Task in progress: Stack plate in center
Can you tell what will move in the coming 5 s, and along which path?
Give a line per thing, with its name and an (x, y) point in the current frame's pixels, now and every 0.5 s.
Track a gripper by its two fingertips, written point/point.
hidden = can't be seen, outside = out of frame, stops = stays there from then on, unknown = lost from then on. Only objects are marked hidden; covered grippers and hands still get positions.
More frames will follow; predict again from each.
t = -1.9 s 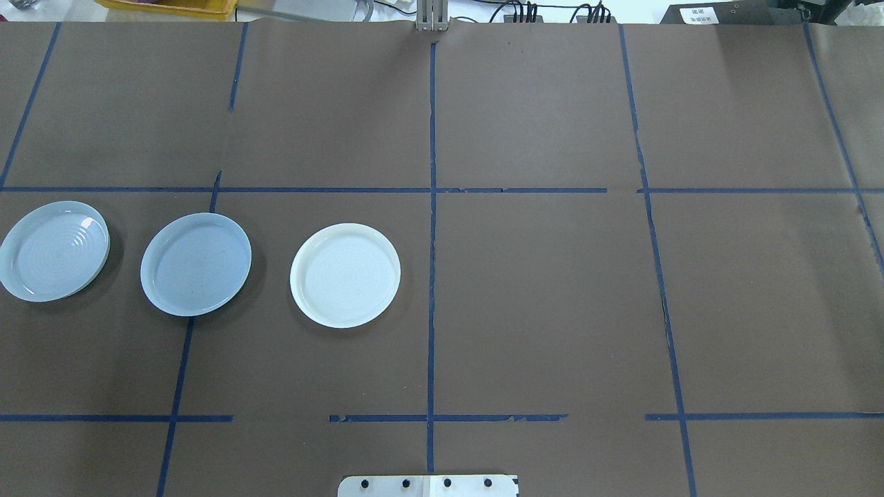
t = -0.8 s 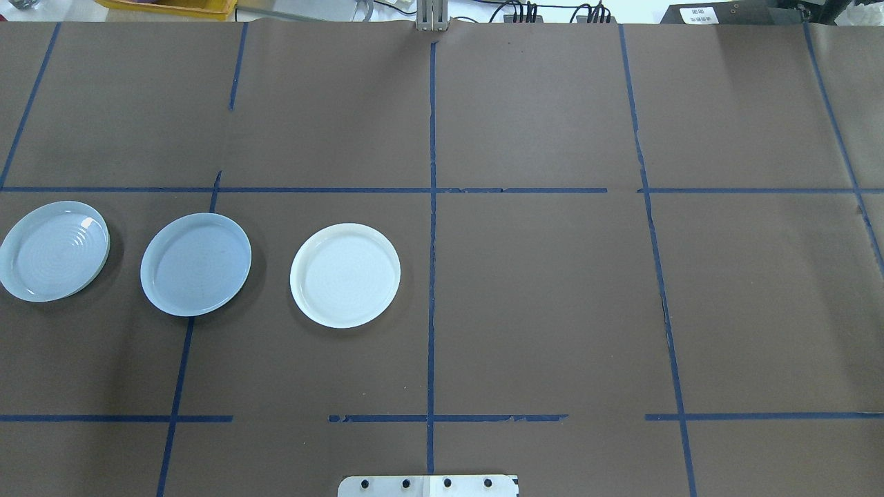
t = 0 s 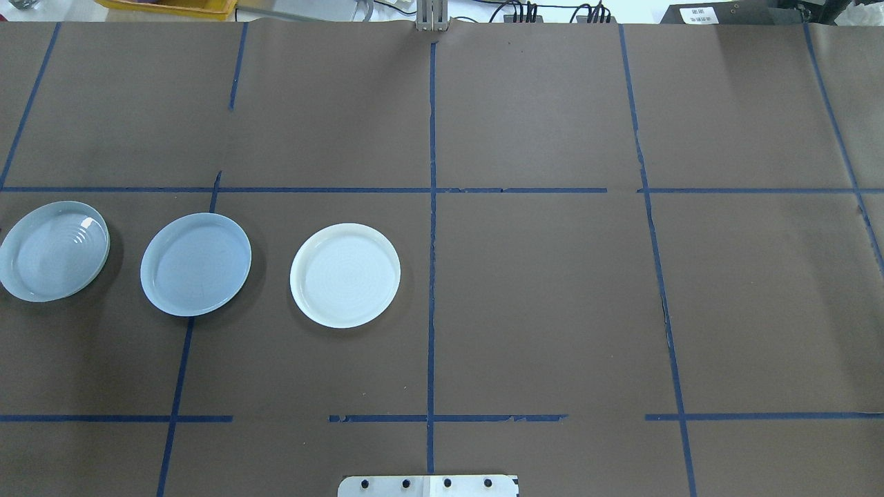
light blue plate: (54, 251) (54, 251) (54, 251) (59, 267) (51, 253) (64, 213) (133, 235) (176, 253) (192, 262) stops
robot gripper: outside (21, 254)/(0, 264) (20, 257)/(1, 264) (20, 270)/(11, 272) (7, 255)/(1, 257) (17, 223)/(10, 226) (85, 246)/(78, 248) (129, 264)/(122, 265) (148, 262)/(126, 270) (202, 238)/(159, 258) (257, 241)/(212, 265)

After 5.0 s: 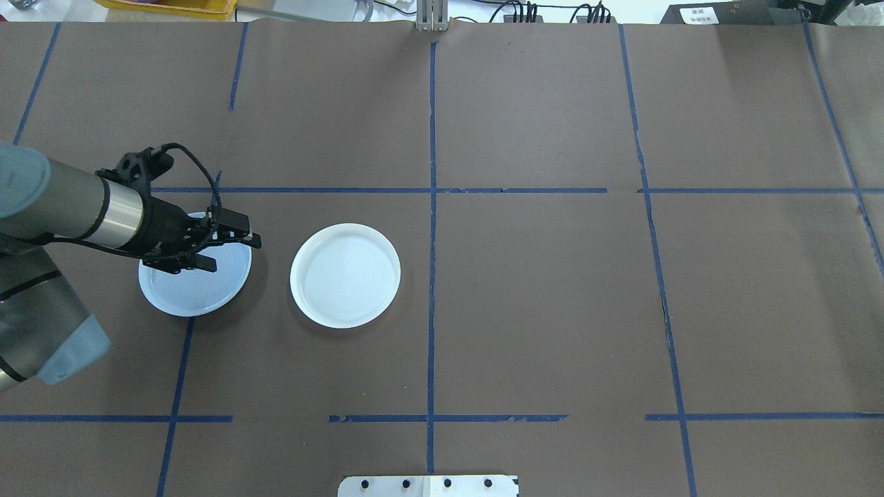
white plate: (345, 275) (345, 275) (345, 275) (345, 275) (346, 276) (343, 276) (273, 246) (180, 261) (182, 263) (190, 263) (194, 263)
robot gripper: (260, 242)/(215, 265) (308, 265)/(270, 287) (309, 285)/(292, 294) (307, 288)/(295, 294) (303, 293)/(297, 294) (297, 294)/(291, 295) (224, 257)/(217, 260) (132, 263)/(125, 266) (132, 266)/(121, 268) (138, 264)/(116, 270) (105, 248)/(71, 256)

